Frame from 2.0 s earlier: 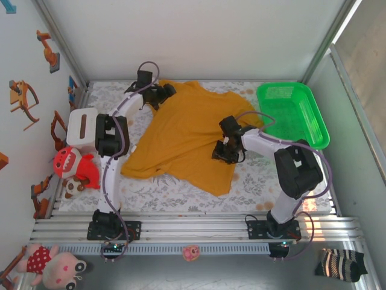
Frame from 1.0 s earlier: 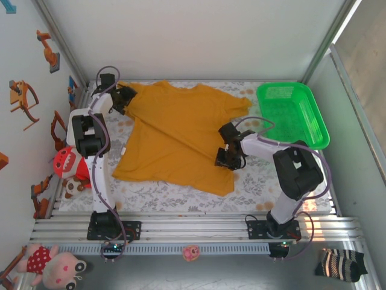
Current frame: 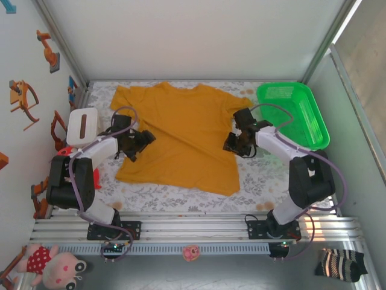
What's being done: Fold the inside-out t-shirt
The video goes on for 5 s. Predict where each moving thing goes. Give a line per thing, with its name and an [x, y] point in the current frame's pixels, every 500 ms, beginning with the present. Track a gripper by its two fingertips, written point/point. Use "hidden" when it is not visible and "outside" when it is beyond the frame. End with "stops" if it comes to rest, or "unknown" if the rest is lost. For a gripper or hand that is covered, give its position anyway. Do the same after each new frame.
robot's left gripper: [141, 153]/[154, 142] [137, 172]/[149, 160] [129, 163]/[143, 150] [130, 161]/[145, 149] [129, 161]/[145, 150] [146, 161]/[165, 161] [170, 161]/[186, 174] [174, 161]/[188, 174] [186, 149]/[186, 149] [180, 143]/[181, 143] [179, 134]/[180, 134]
robot's right gripper: [226, 150]/[232, 152] [216, 158]/[222, 160] [196, 180]/[205, 178] [192, 191]/[200, 189] [197, 190]/[197, 190] [203, 171]/[203, 171] [206, 167]/[206, 167] [206, 166]/[206, 166] [206, 163]/[212, 163] [184, 170]/[184, 170] [187, 177]/[187, 177]

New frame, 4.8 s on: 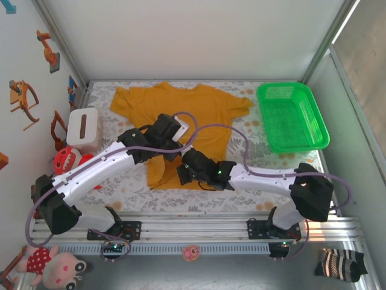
orange t-shirt: [182, 130] [182, 129] [182, 128] [182, 127] [182, 127] [182, 127] [186, 128] [194, 129] [203, 131] stops
robot's left gripper: [174, 143]/[174, 143] [181, 128]/[181, 129] [181, 122]/[181, 122] [178, 123]/[179, 123] [185, 115]/[185, 115] [186, 116]/[186, 116] [198, 119]/[198, 119] [229, 122]/[229, 122] [260, 108]/[260, 108] [268, 118]/[268, 118] [264, 114]/[264, 114]
robot's right gripper: [178, 170]/[178, 170] [193, 171]/[193, 171] [172, 172]/[172, 172] [184, 165]/[184, 165] [178, 164]/[178, 164] [178, 158]/[178, 158] [187, 141]/[187, 141] [185, 125]/[185, 125] [182, 125]/[189, 130] [180, 123]/[196, 133] [189, 127]/[199, 134]

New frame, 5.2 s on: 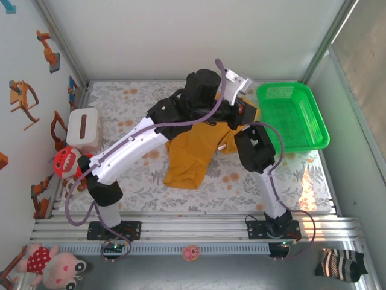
orange t-shirt: [204, 133] [204, 133] [205, 132] [208, 132] [211, 131] [211, 131] [206, 132] [194, 128] [189, 118] [207, 99] [210, 92]
robot's left gripper: [260, 113]/[260, 113] [256, 109]/[256, 109] [259, 106]/[259, 106] [265, 83]/[265, 83] [266, 89]/[266, 89] [267, 94]/[267, 94] [241, 87]/[241, 87] [149, 93]/[149, 93] [141, 104]/[150, 97] [164, 90]/[177, 84] [201, 127]/[216, 124]
robot's right gripper: [197, 134]/[197, 134] [189, 129]/[189, 129] [181, 124]/[190, 130] [185, 124]/[201, 132] [192, 132]/[210, 138] [199, 136]/[204, 137] [198, 134]/[198, 134] [194, 119]/[194, 119] [198, 77]/[198, 77] [203, 51]/[203, 51] [204, 35]/[204, 35]

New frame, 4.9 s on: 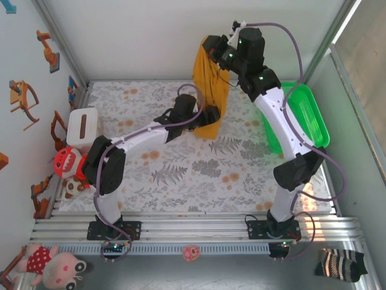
orange t-shirt: [210, 91] [208, 97] [206, 100] [204, 100] [193, 102] [179, 111] [181, 123] [181, 125] [182, 128] [184, 131] [184, 131]
robot's left gripper: [204, 118]/[218, 114] [166, 130]/[181, 125] [182, 100]/[196, 97] [198, 95]/[204, 94] [173, 50]/[173, 50] [170, 91]/[170, 91] [183, 100]/[183, 100] [187, 99]/[187, 99] [171, 80]/[174, 76] [164, 116]/[174, 111] [173, 134]/[185, 129]
robot's right gripper: [203, 41]/[203, 41] [214, 34]/[214, 34] [209, 51]/[209, 51] [210, 52]/[210, 52] [215, 72]/[215, 72] [212, 97]/[212, 97] [205, 119]/[217, 120] [194, 119]/[206, 118] [201, 109]/[201, 109] [200, 118]/[200, 118] [199, 118]/[199, 118]

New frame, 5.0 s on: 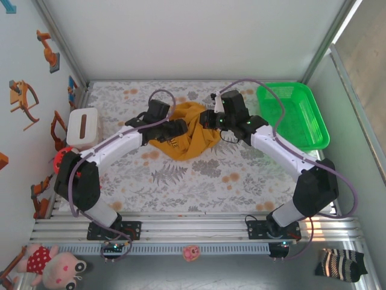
robot's left gripper: [173, 134]/[185, 129] [181, 137]/[185, 136] [186, 110]/[186, 110] [186, 111]/[186, 111] [186, 111]/[186, 111] [178, 110]/[178, 110] [168, 114]/[175, 111] [176, 128]/[187, 128] [186, 119]/[186, 119] [185, 108]/[185, 108] [184, 107]/[184, 107]
robot's right gripper: [199, 118]/[199, 118] [202, 114]/[202, 114] [213, 124]/[213, 124] [211, 116]/[219, 119] [193, 117]/[201, 120] [196, 112]/[196, 112] [199, 106]/[199, 106] [197, 108]/[197, 108] [200, 108]/[200, 108] [202, 110]/[207, 114] [201, 112]/[209, 115]

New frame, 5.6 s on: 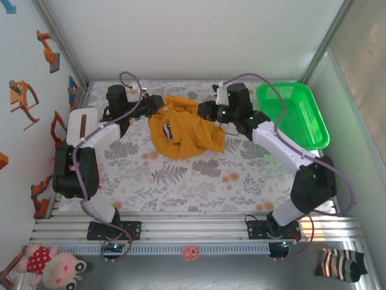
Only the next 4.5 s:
robot's left gripper: [169, 103]/[169, 103] [165, 108]/[169, 104] [172, 131]/[181, 127] [177, 130]/[186, 126] [184, 124]/[184, 124] [175, 94]/[175, 94] [179, 99]/[179, 99] [179, 102]/[179, 102] [162, 104]/[162, 104] [161, 109]/[167, 104]
robot's right gripper: [195, 110]/[195, 110] [190, 111]/[190, 111] [192, 119]/[192, 119] [192, 119]/[192, 119] [194, 118]/[194, 118] [207, 116]/[212, 119] [196, 108]/[208, 110] [182, 112]/[189, 112] [193, 106]/[193, 106] [189, 110]/[189, 110]

